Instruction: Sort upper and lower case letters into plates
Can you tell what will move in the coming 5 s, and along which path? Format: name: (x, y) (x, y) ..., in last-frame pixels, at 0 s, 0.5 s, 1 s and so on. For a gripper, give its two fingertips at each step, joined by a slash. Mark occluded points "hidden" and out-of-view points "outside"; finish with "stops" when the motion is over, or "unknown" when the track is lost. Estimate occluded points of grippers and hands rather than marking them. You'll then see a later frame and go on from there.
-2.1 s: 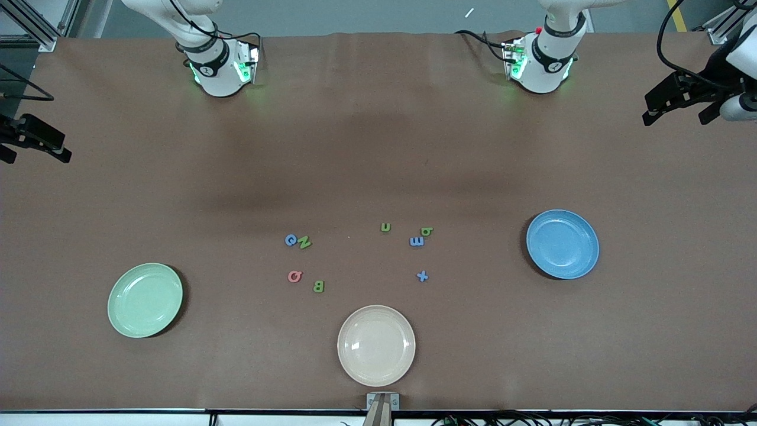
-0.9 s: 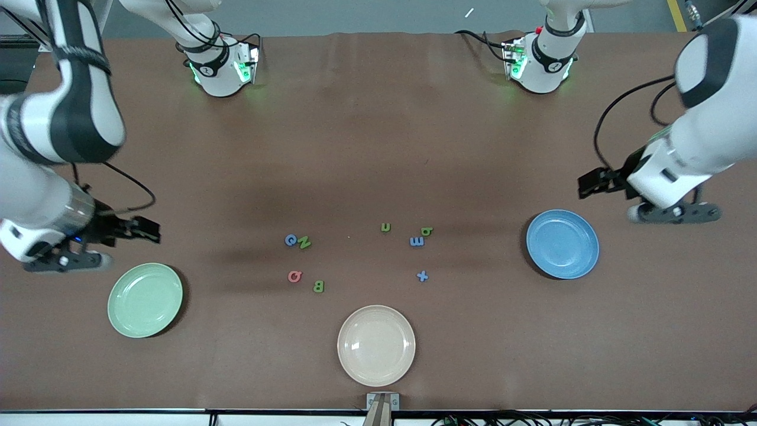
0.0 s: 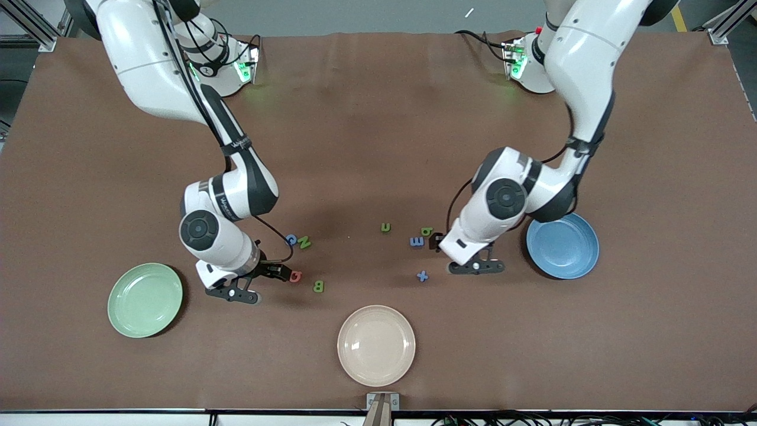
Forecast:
red letter Q: (295, 277) (295, 277) hidden hidden hidden hidden hidden (163, 302) stops
blue letter m: (416, 241) hidden hidden hidden hidden hidden hidden hidden (552, 250) stops
robot's left gripper: (438, 248)/(469, 247) (418, 245)/(441, 244) (408, 243)/(430, 241) (408, 242)/(426, 240) (426, 252)/(439, 250) (517, 274)/(532, 271) (554, 255)/(568, 251) (549, 255)/(572, 248) (493, 263)/(527, 255) (433, 277)/(464, 270) (413, 290)/(443, 292)
robot's right gripper: (253, 272)/(284, 278) (273, 278)/(303, 282) (284, 276)/(305, 279) (288, 277)/(300, 278) (248, 291)/(261, 292) (165, 305)/(178, 303) (141, 306)/(166, 299) (178, 299)/(212, 292) (250, 267)/(279, 282) (292, 242)/(309, 268) (294, 230)/(308, 255)

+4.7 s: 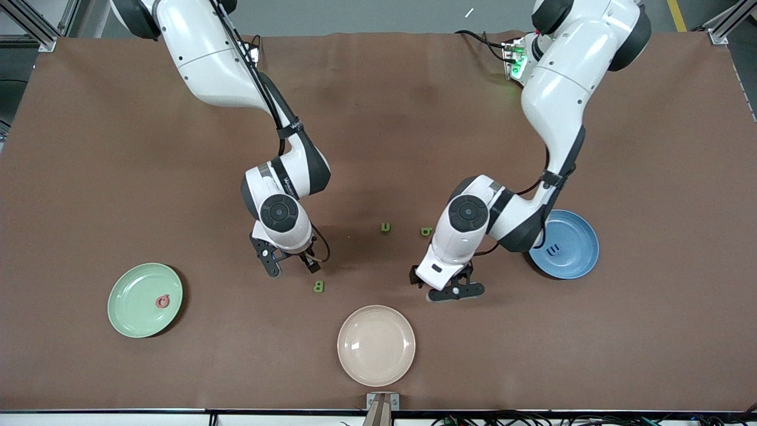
green letter N: hidden hidden hidden (302, 245) (294, 256) (285, 267) (208, 284) (147, 291) hidden hidden (142, 292)
robot's left gripper: (421, 284)/(451, 280) (411, 286)/(438, 291) (410, 272)/(432, 277) (415, 265)/(430, 268) (415, 267)/(431, 270) (413, 271)/(428, 275) (416, 274)/(426, 276) (441, 279)/(452, 280) (551, 257)/(563, 256) (565, 235)/(576, 232) (546, 244)/(572, 236)
robot's right gripper: (297, 237)/(312, 263) (295, 230)/(308, 254) (303, 233)/(314, 251) (305, 234)/(312, 246) (306, 237)/(311, 245) (287, 258)/(294, 266) (207, 280)/(218, 284) (129, 284)/(141, 283) (117, 290)/(148, 286) (184, 282)/(217, 284) (255, 259)/(285, 269)

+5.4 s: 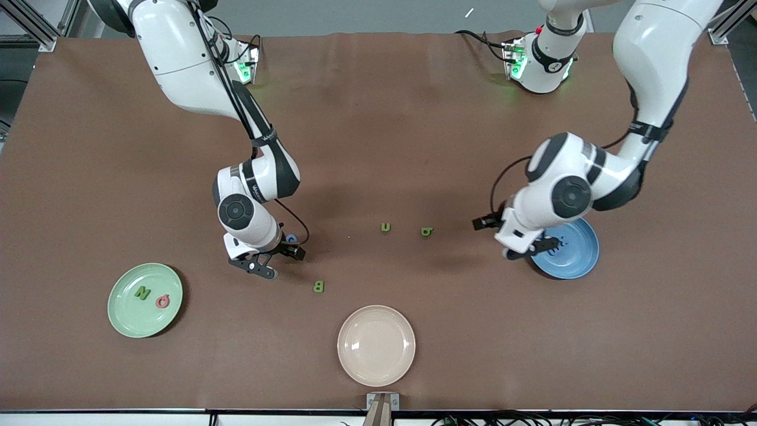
blue letter G: (291, 240) hidden hidden hidden hidden hidden hidden (155, 289) stops
robot's left gripper: (481, 225)/(510, 217) (424, 213)/(450, 210) (421, 222)/(443, 220) (415, 232)/(436, 231) (415, 231)/(436, 230) (426, 230)/(437, 229) (462, 239)/(474, 236) (555, 252)/(567, 247) (561, 248)/(573, 243) (548, 259)/(574, 245) (477, 247)/(508, 236)
robot's right gripper: (270, 247)/(297, 257) (279, 238)/(301, 247) (286, 239)/(296, 243) (236, 265)/(248, 268) (147, 287)/(160, 286) (134, 299)/(165, 295) (175, 303)/(210, 305) (263, 290)/(294, 297) (295, 290)/(324, 297) (309, 289)/(330, 294) (314, 293)/(323, 295)

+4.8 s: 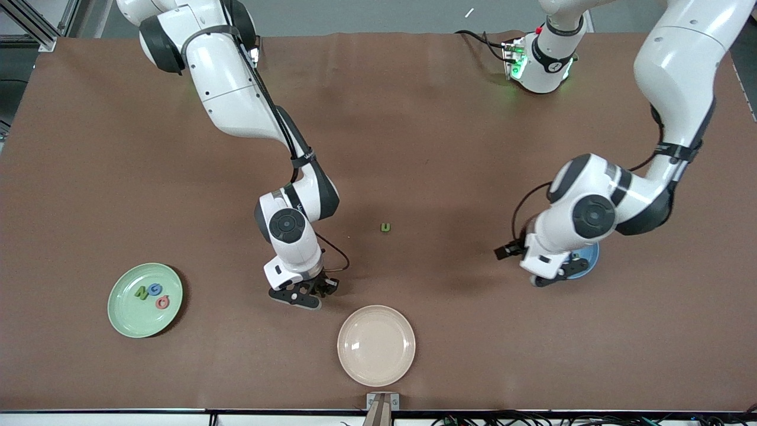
robot's left gripper: (503, 253)/(534, 240) (444, 240)/(472, 232) (410, 252)/(435, 251) (394, 246)/(418, 243) (381, 235)/(402, 230) (377, 227)/(396, 225) (378, 225)/(395, 223) (381, 226)/(391, 225) (404, 254)/(413, 253) (490, 264)/(500, 262) (548, 249)/(557, 246)
robot's right gripper: (313, 292)/(324, 295) (296, 296)/(305, 299) (196, 313)/(207, 312) (119, 308)/(130, 305) (107, 318)/(143, 306) (80, 309)/(124, 297) (43, 244)/(90, 243) (26, 197)/(75, 198) (46, 187)/(93, 189) (39, 187)/(89, 186) (42, 182)/(92, 181)

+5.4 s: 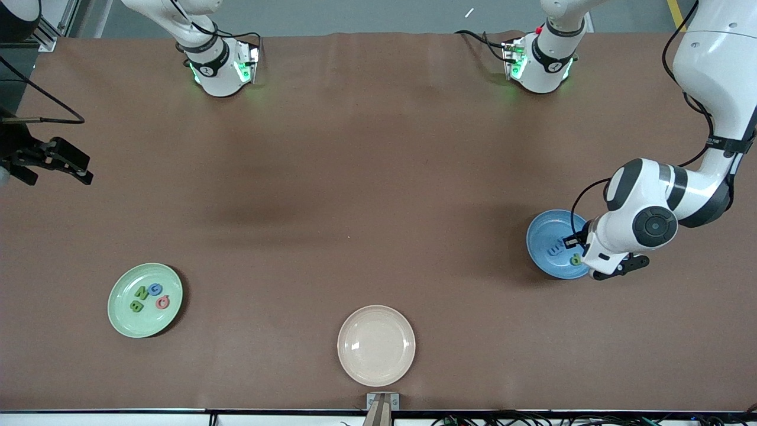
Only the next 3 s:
robot's left gripper: (575, 238)/(584, 235) (569, 249)/(595, 240) (625, 256)/(666, 243) (666, 243)/(714, 226) (671, 192)/(726, 181) (636, 150)/(685, 143) (642, 140)/(691, 133)

